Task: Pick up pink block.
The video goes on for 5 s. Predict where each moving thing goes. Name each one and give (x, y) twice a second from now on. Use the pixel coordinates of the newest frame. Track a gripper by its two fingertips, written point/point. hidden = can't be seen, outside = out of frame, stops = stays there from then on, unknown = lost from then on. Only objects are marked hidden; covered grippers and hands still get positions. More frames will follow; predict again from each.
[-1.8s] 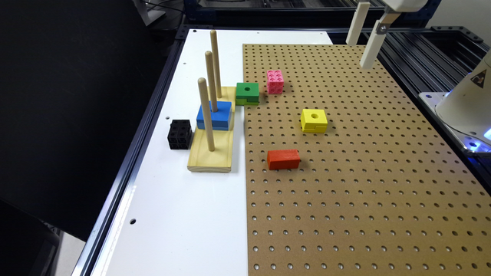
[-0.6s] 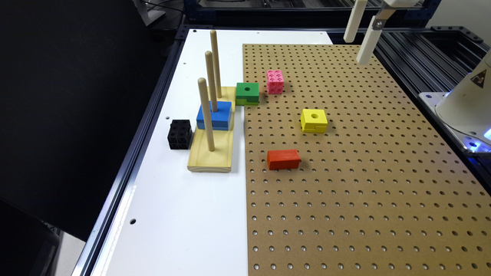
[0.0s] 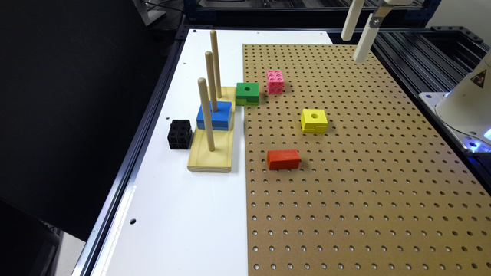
robot gripper: (345, 39)/(358, 61) (336, 36)/(347, 57) (327, 33)/(336, 53) (322, 31)/(331, 51) (313, 29)/(320, 48) (302, 27)/(307, 45) (295, 24)/(300, 42) (293, 21)/(298, 39) (288, 26)/(293, 44) (285, 35)/(289, 54) (283, 43)/(287, 62)

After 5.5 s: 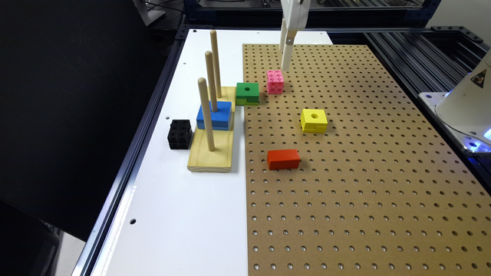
pink block: (275, 82) (275, 82) (275, 82) (275, 82) (275, 82) (275, 82) (275, 82) (275, 82) (275, 75) (277, 61) (280, 48)
robot gripper: (282, 51)/(285, 70) (279, 60)/(282, 78) (278, 66)/(281, 84) (276, 69)/(280, 87) (275, 71)/(278, 88) (274, 74)/(277, 91) (273, 77)/(275, 93) (273, 81)/(274, 96) (272, 76)/(273, 90) (274, 63)/(274, 77) (276, 49)/(278, 63)

